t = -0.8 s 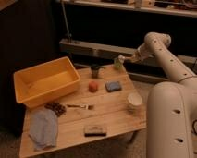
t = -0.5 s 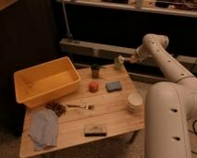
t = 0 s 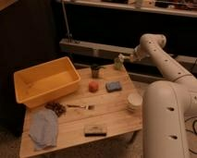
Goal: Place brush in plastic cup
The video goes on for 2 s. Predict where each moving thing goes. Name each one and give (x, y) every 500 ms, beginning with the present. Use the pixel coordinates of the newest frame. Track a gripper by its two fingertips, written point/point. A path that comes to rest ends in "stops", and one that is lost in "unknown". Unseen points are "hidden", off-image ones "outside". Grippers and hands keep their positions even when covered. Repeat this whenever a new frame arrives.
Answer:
dish brush with white head: (125, 57) (124, 57) (122, 58) (121, 59) (119, 61)
robot's right gripper: (128, 58)/(129, 58) (127, 58)/(128, 57) (125, 59)/(126, 58) (120, 62)/(129, 56) (118, 65)/(130, 56)

